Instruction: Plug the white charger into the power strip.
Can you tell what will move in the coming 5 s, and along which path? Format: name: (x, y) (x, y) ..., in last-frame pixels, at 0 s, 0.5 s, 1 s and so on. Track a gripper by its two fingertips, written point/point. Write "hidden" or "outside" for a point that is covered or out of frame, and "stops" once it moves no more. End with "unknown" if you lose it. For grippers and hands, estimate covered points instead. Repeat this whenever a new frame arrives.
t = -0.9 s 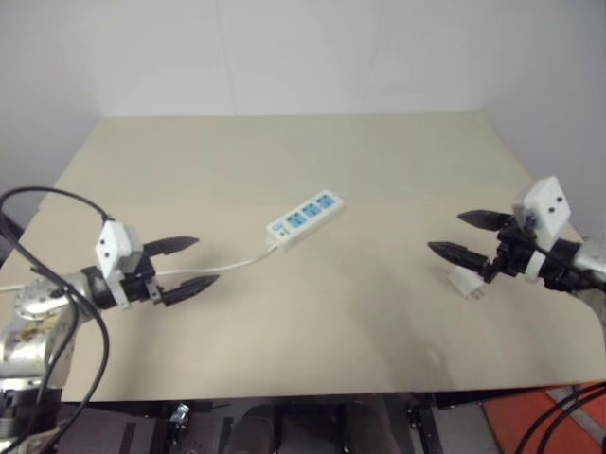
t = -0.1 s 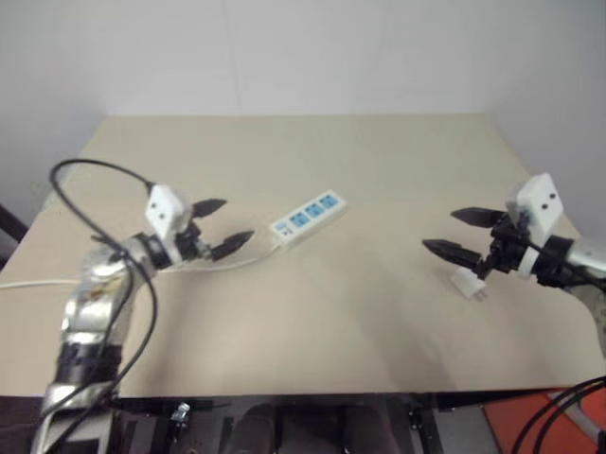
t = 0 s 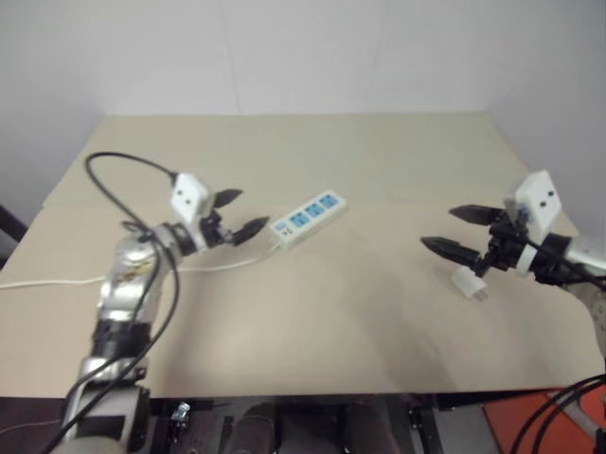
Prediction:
white power strip with blue sockets: (309, 219) (309, 219) (308, 219) (318, 241) (315, 266) (316, 266) (317, 264) (329, 287) (335, 298) stops
left gripper: (243, 191)/(270, 218) (272, 212)/(295, 234) (283, 223)/(303, 242) (288, 240)/(302, 267) (282, 264)/(297, 298) (283, 260)/(298, 292) (286, 258)/(300, 287) (293, 276)/(304, 310) (298, 283)/(307, 320) stops
right gripper: (448, 211)/(419, 238) (446, 210)/(416, 238) (444, 209)/(414, 237) (444, 209)/(414, 236) (439, 211)/(409, 237) (436, 209)/(407, 237) (433, 205)/(403, 233) (445, 204)/(415, 230) (449, 225)/(432, 241) (456, 259)/(444, 270) (459, 267)/(444, 279)

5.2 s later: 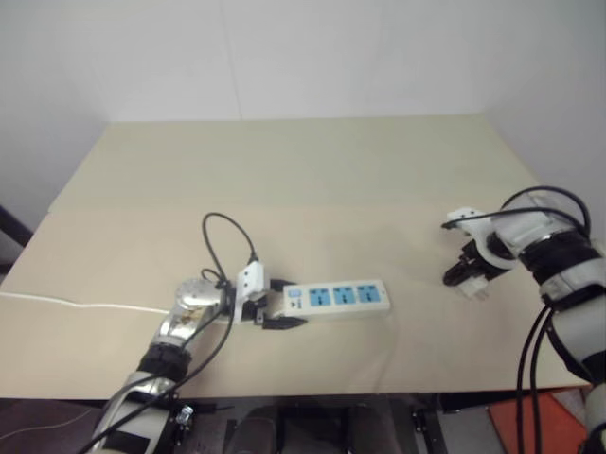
white charger: (471, 283) (439, 267) (364, 236) (309, 263) (304, 276) (307, 276) (311, 280) stops
left gripper: (299, 285)/(309, 321) (298, 284)/(308, 320) (295, 283)/(304, 320) (292, 282)/(300, 319) (293, 282)/(301, 319) (293, 282)/(301, 319) (294, 284)/(302, 321) (294, 286)/(302, 323) (292, 286)/(300, 323) (282, 279)/(287, 318) (265, 267)/(268, 311)
right gripper: (460, 270)/(444, 282) (433, 252)/(419, 262) (358, 220)/(349, 229) (300, 250)/(294, 264) (295, 263)/(290, 278) (297, 263)/(293, 278) (302, 268)/(298, 284) (308, 271)/(304, 288) (305, 272)/(301, 289) (325, 266)/(320, 289) (360, 256)/(354, 289)

